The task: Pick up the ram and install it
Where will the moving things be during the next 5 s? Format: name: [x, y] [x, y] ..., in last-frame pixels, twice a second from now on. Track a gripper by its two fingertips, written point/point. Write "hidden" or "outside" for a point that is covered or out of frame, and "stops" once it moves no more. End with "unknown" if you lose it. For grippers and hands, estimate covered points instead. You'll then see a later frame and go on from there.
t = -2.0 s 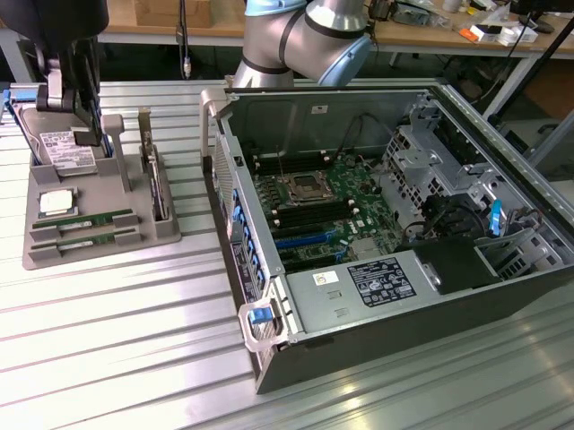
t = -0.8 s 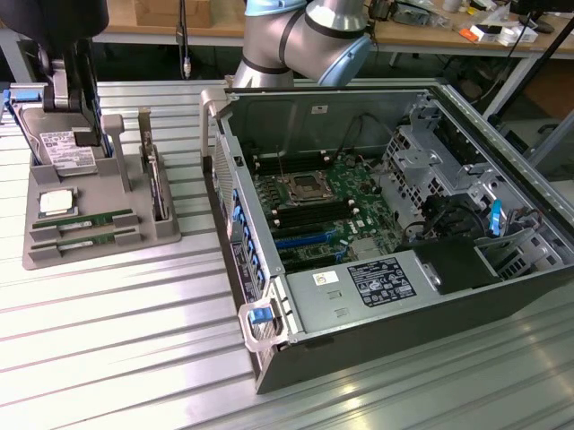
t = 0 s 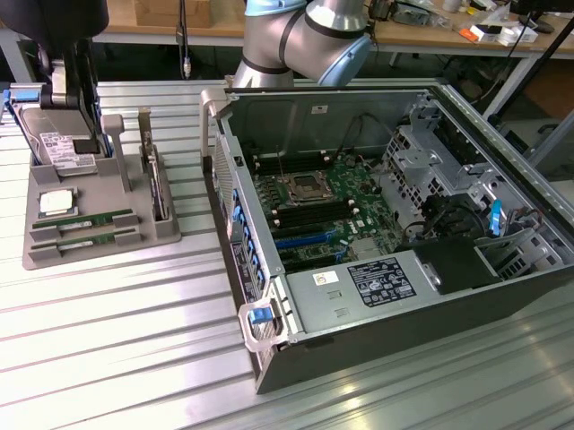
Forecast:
gripper: [91, 133]/[89, 150] [91, 135]/[90, 152] [92, 137]/[91, 154] [92, 139]/[91, 156] [93, 140]/[92, 157] [93, 141]/[92, 158] [93, 142]/[92, 159] [94, 144]/[93, 160] stops

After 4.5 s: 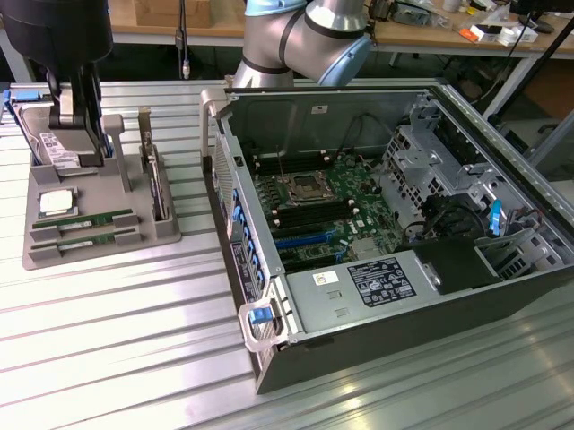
gripper: [95, 147]/[94, 163] [95, 147]/[94, 164] [95, 149]/[94, 165] [96, 150]/[95, 167] [96, 151]/[95, 168] [96, 153]/[96, 169] [97, 154]/[96, 171] [97, 156]/[96, 173] [98, 157]/[97, 174] stops

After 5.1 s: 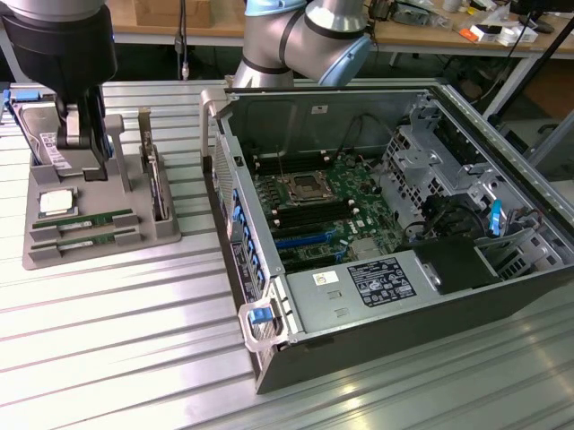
gripper: [99, 161]/[98, 177] [99, 162]/[98, 179] [99, 163]/[99, 180] [100, 164]/[99, 181] [100, 165]/[99, 182] [100, 167]/[100, 184] [101, 169]/[100, 186] [101, 170]/[101, 187] stops

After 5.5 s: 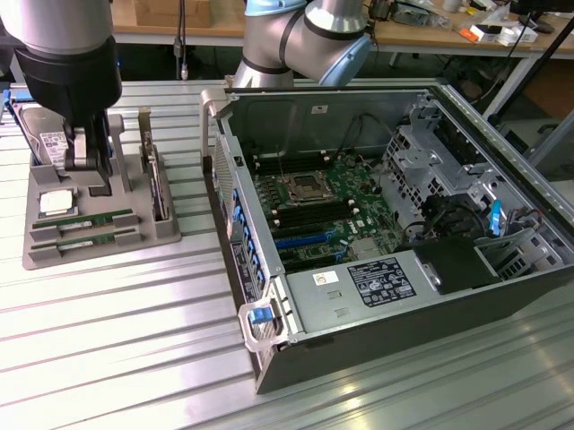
gripper: [103, 176]/[102, 192] [104, 178]/[103, 195] [104, 180]/[104, 196] [104, 181]/[104, 198] [105, 183]/[104, 199] [105, 184]/[105, 200] [106, 186]/[105, 202] [106, 187]/[106, 203] stops

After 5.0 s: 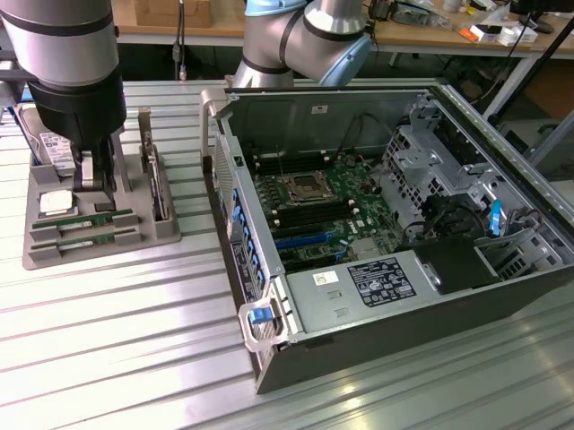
gripper: [107, 191]/[107, 208] [108, 193]/[107, 209] [107, 194]/[107, 211] [100, 196]/[100, 212] [90, 198]/[90, 215] [86, 195]/[87, 212] [79, 197]/[78, 213] [75, 199]/[74, 215] [72, 200]/[71, 216] stops

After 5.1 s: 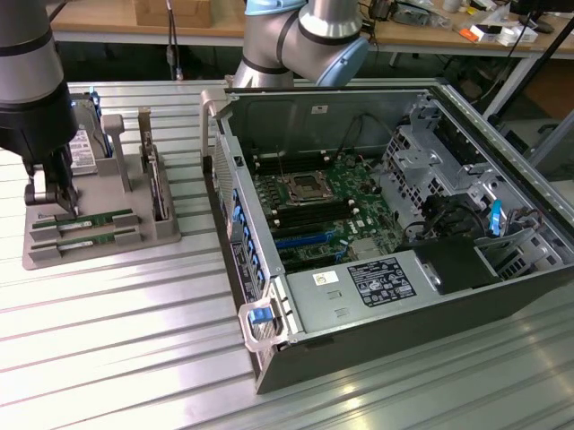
gripper: [68, 202]/[68, 218] [66, 202]/[66, 219] [65, 203]/[64, 220] [62, 204]/[62, 221] [58, 207]/[57, 223] [61, 209]/[60, 225] [71, 212]/[71, 228] [80, 214]/[80, 230] [88, 218]/[88, 233] [92, 224]/[92, 239] [92, 226]/[93, 241]

